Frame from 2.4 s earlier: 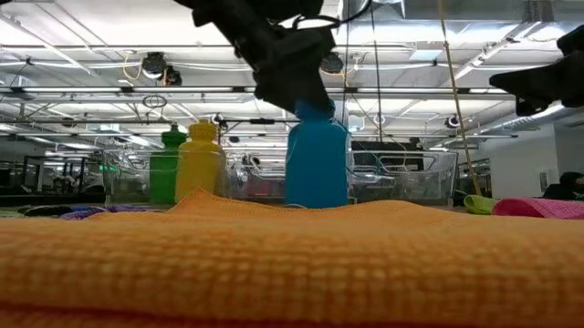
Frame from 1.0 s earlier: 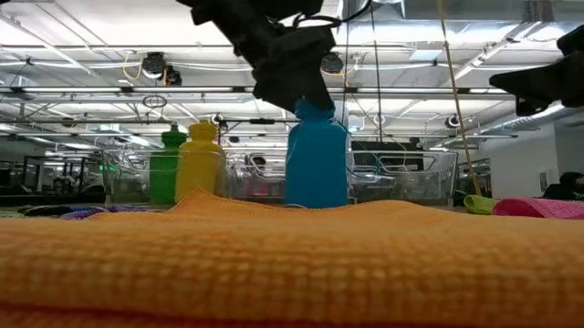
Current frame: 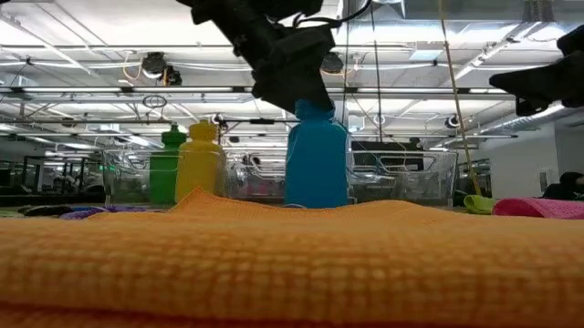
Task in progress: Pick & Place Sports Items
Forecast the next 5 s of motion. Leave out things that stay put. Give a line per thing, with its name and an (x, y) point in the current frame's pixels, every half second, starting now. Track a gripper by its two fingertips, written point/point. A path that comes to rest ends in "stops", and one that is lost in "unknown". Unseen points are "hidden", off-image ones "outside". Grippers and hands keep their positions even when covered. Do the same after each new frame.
blue water bottle: (317, 159) (317, 159) (316, 159) (316, 159) (316, 159) (316, 159) (312, 144) (277, 93) (196, 79) (172, 103) (153, 126)
left gripper: (308, 118)/(331, 111) (308, 118)/(331, 111) (308, 118)/(331, 111) (308, 118)/(330, 111) (308, 118)/(329, 111) (308, 118)/(329, 111) (301, 100)/(322, 93) (261, 54)/(282, 43) (184, 40)/(204, 36) (164, 65)/(185, 62) (148, 91)/(170, 89)

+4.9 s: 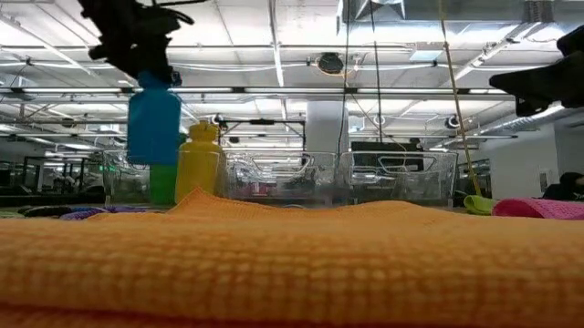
blue water bottle: (153, 121) (151, 148) (147, 152) (147, 152) (149, 153) (150, 154) (150, 163) stops
left gripper: (148, 86)/(170, 84) (149, 110)/(170, 111) (144, 114)/(168, 116) (145, 114)/(168, 116) (147, 114)/(170, 115) (147, 114)/(171, 115) (146, 122)/(169, 123) (146, 123)/(170, 124) (142, 123)/(169, 123) (138, 123)/(168, 122) (142, 110)/(168, 107)

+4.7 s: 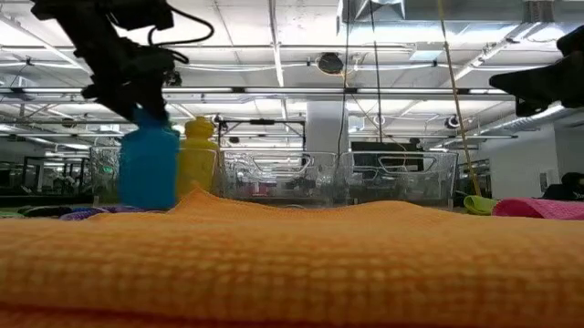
left gripper: (137, 123)/(167, 121) (142, 100)/(166, 93) (147, 68)/(163, 52) (154, 31)/(156, 15) (153, 5)/(146, 0) outside (149, 11)/(142, 2) (173, 9)/(175, 1) (160, 5)/(162, 0) (123, 0)/(116, 0) (126, 0)/(119, 0)
right gripper: (490, 82)/(492, 78) (490, 82)/(492, 78) (490, 82)/(492, 78) (490, 82)/(492, 78) (490, 82)/(492, 78) (490, 82)/(492, 78) (490, 82)/(492, 78) (490, 82)/(492, 78) (490, 78)/(492, 75) (493, 61)/(495, 57) (488, 62)/(496, 51)

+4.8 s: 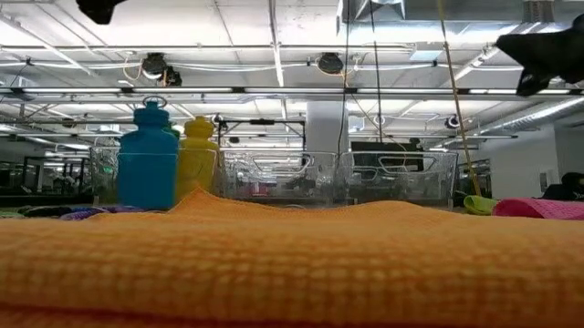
lime green towel: (502, 206) (502, 206) (502, 206) (502, 206) (502, 206) (496, 201) (490, 195) (482, 189) (467, 188) (452, 187) (454, 191)
right gripper: (496, 44)/(499, 38) (476, 88)/(490, 69) (536, 173)/(571, 160) (505, 202)/(526, 199) (511, 208)/(531, 206) (497, 199)/(513, 197) (484, 190)/(494, 188) (468, 179)/(475, 177) (469, 182)/(475, 180) (469, 185)/(475, 182) (487, 191)/(504, 190)

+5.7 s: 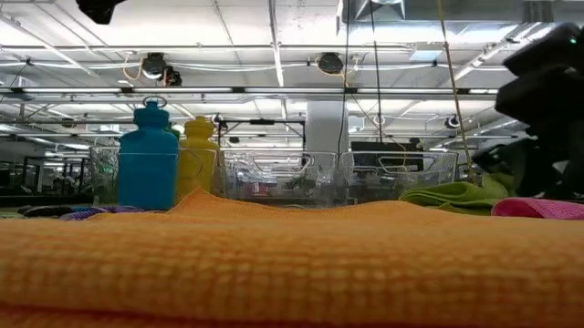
lime green towel: (458, 198) (458, 198) (458, 198) (458, 198) (457, 198) (457, 196) (464, 194) (470, 187) (470, 179) (463, 179) (465, 188)
pink towel: (544, 209) (544, 209) (544, 209) (544, 209) (544, 209) (544, 209) (544, 209) (544, 209) (541, 209) (533, 209) (529, 209)
right gripper: (511, 199)/(543, 200) (501, 196)/(544, 202) (492, 193)/(545, 204) (482, 190)/(546, 206) (481, 191)/(516, 196) (498, 190)/(506, 191) (514, 188)/(522, 190) (528, 180)/(536, 183) (523, 165)/(531, 169) (504, 160)/(513, 164) (500, 172)/(519, 170)

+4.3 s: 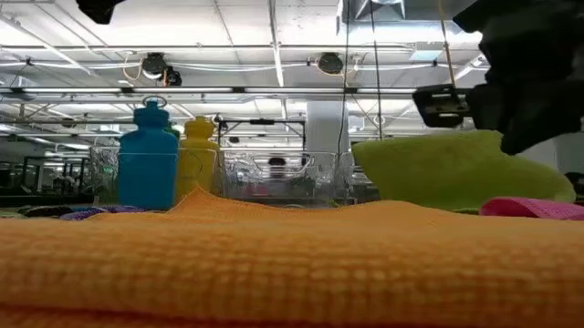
lime green towel: (463, 173) (464, 188) (467, 188) (470, 188) (470, 188) (474, 189) (481, 191) (483, 192) stops
right gripper: (503, 150)/(510, 154) (506, 175)/(516, 179) (490, 168)/(524, 156) (474, 160)/(531, 134) (489, 168)/(524, 157) (506, 176)/(529, 172) (521, 181)/(546, 173) (523, 183)/(553, 174) (486, 163)/(524, 146) (444, 154)/(482, 138) (468, 190)/(492, 190)

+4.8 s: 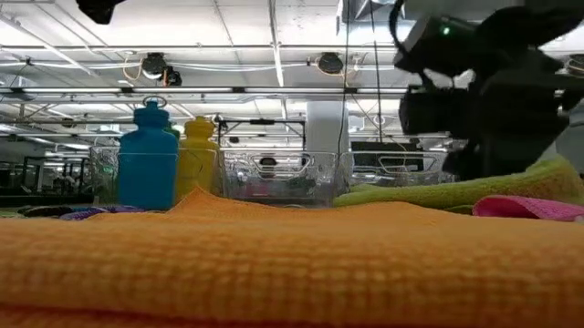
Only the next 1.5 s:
lime green towel: (484, 192) (492, 191) (500, 190) (506, 189)
pink towel: (529, 209) (537, 207) (546, 206) (552, 205)

